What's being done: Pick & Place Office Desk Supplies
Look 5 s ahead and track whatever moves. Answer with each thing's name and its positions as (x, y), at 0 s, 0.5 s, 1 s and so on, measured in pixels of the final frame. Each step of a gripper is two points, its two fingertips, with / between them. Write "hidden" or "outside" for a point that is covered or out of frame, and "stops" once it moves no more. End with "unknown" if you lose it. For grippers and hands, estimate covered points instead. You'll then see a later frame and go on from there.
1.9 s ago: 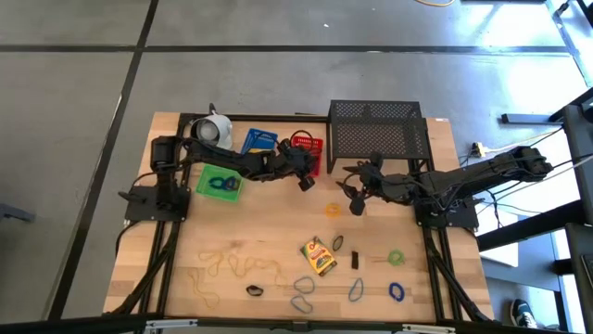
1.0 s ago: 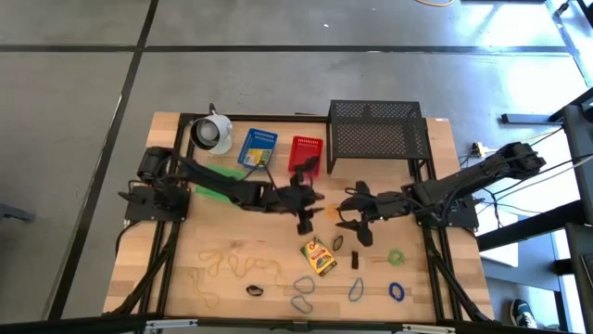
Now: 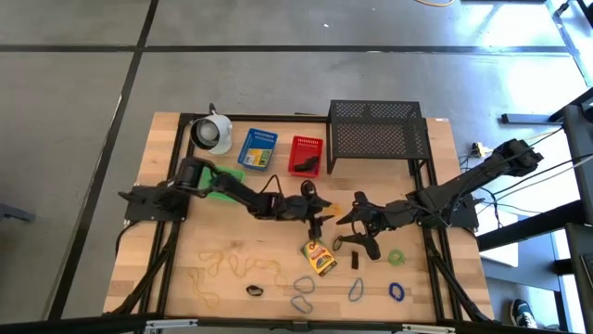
yellow coiled hair tie: (333, 210) (334, 210) (337, 212) (338, 209) (331, 196) hidden hidden hidden hidden hidden hidden
robot's left gripper: (332, 205)/(334, 216) (329, 207)/(331, 218) (331, 211)/(332, 220) (332, 216)/(332, 217) (321, 196)/(322, 198) (303, 176)/(304, 178) (244, 171)/(245, 173) (215, 188)/(216, 189) (219, 187)/(221, 190) (213, 184)/(219, 191) (242, 188)/(248, 195)
robot's right gripper: (339, 240)/(336, 224) (339, 240)/(336, 224) (338, 237)/(336, 222) (338, 238)/(336, 222) (338, 238)/(337, 222) (332, 206)/(336, 191) (329, 181)/(335, 167) (327, 177)/(333, 164) (327, 192)/(332, 180) (329, 202)/(333, 189) (333, 235)/(336, 222)

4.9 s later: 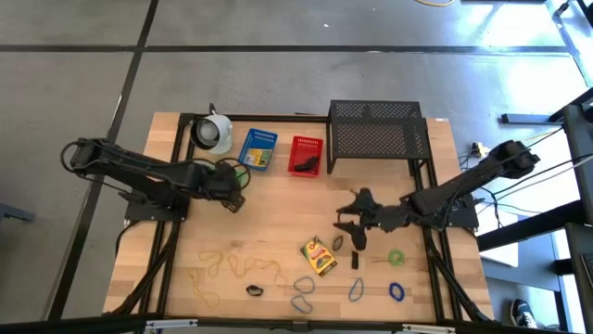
black hair tie: (338, 243) hidden hidden hidden (317, 223) (312, 238) (311, 238) (309, 237) (310, 235) (313, 225) (310, 193)
robot's left gripper: (229, 185)/(235, 191) (278, 206)/(280, 215) (287, 208)/(289, 218) (287, 208)/(290, 218) (288, 206)/(290, 217) (308, 227)/(307, 239) (315, 226)/(313, 244) (315, 231)/(313, 244) (314, 236)/(314, 237) (315, 232)/(315, 232) (313, 181)/(313, 182)
robot's right gripper: (333, 226)/(336, 213) (340, 253)/(338, 238) (336, 250)/(336, 237) (333, 240)/(333, 240) (314, 224)/(314, 223) (311, 242)/(311, 241) (308, 244)/(307, 242) (307, 240)/(306, 238) (307, 239)/(306, 238) (314, 232)/(313, 220) (330, 213)/(331, 201)

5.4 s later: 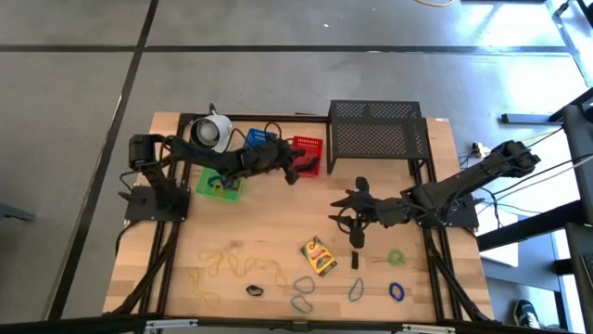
wide black hair band: (355, 260) (355, 260) (355, 260) (355, 260) (355, 260) hidden hidden hidden (335, 237) (323, 217) (312, 211)
robot's left gripper: (302, 155)/(302, 155) (304, 162)/(304, 163) (302, 161)/(305, 165) (301, 153)/(306, 161) (308, 160)/(312, 170) (310, 176)/(312, 186) (310, 175)/(312, 185) (310, 177)/(312, 187) (312, 189)/(314, 201) (307, 197)/(309, 211) (310, 203)/(311, 217)
robot's right gripper: (329, 216)/(331, 206) (329, 216)/(331, 205) (330, 216)/(332, 205) (338, 223)/(339, 212) (352, 244)/(356, 235) (351, 258)/(356, 251) (355, 262)/(356, 257) (351, 255)/(351, 255) (327, 235)/(327, 234) (322, 208)/(322, 207) (306, 206)/(307, 205)

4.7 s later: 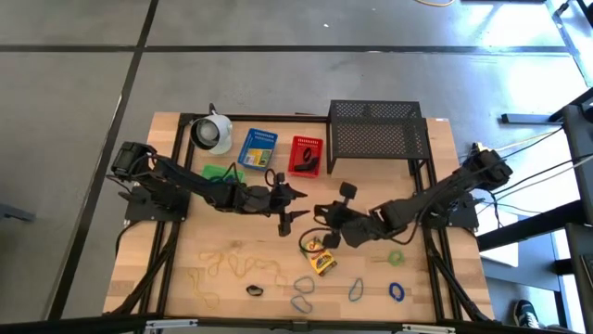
wide black hair band: (319, 211) (308, 212) (309, 205) (309, 202) (308, 199) (307, 195) (308, 180) (312, 163) stops
robot's left gripper: (308, 197)/(310, 211) (314, 203)/(314, 217) (313, 202)/(314, 216) (313, 200)/(314, 204) (313, 197)/(313, 198) (312, 198)/(312, 198) (309, 173)/(309, 173) (312, 163)/(312, 163) (312, 162)/(313, 162) (308, 153)/(312, 159) (304, 175)/(307, 182)
robot's right gripper: (315, 207)/(315, 206) (304, 211)/(304, 210) (306, 203)/(306, 201) (306, 203)/(306, 202) (305, 202)/(306, 198) (329, 199)/(334, 187) (336, 217)/(340, 205) (332, 213)/(336, 201) (332, 214)/(335, 202) (332, 214)/(336, 202) (332, 240)/(332, 228)

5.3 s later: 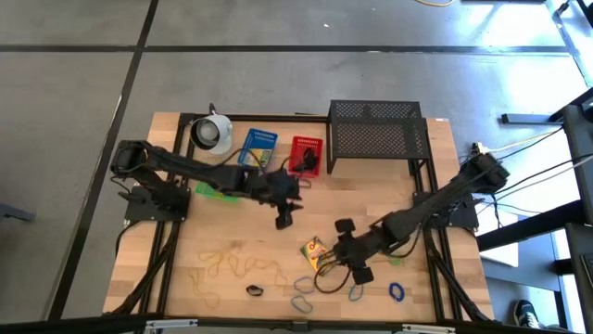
yellow crayon box: (319, 256) (318, 257) (315, 256) (308, 248) (300, 240) stops
robot's left gripper: (302, 201)/(303, 208) (298, 217)/(298, 223) (297, 215)/(298, 222) (298, 215)/(298, 221) (296, 213)/(297, 220) (296, 212)/(297, 218) (296, 212)/(296, 218) (296, 215)/(296, 221) (298, 238)/(295, 250) (301, 229)/(301, 243) (299, 235)/(299, 249)
robot's right gripper: (338, 265)/(335, 253) (334, 269)/(329, 259) (332, 271)/(327, 261) (322, 248)/(319, 238) (324, 249)/(320, 239) (318, 246)/(315, 237) (315, 244)/(314, 241) (316, 242)/(316, 242) (313, 242)/(313, 242) stops

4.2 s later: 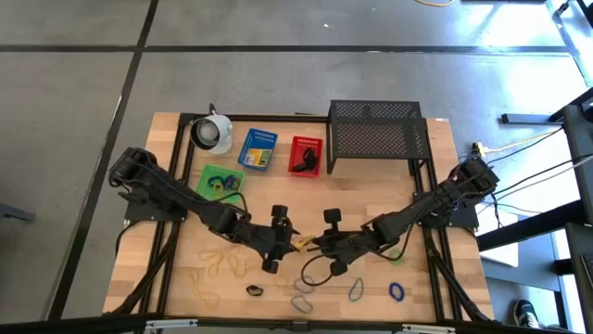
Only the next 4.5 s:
robot's left gripper: (300, 234)/(298, 248) (300, 230)/(301, 243) (298, 233)/(299, 246) (299, 236)/(300, 242) (299, 239)/(299, 240) (297, 215)/(298, 217) (278, 155)/(279, 156) (265, 142)/(266, 143) (262, 145)/(263, 147) (261, 148)/(262, 150)
robot's right gripper: (312, 241)/(312, 240) (311, 238)/(311, 238) (311, 238)/(311, 238) (311, 240)/(311, 239) (313, 246)/(312, 239) (329, 221)/(333, 206) (330, 210)/(335, 198) stops

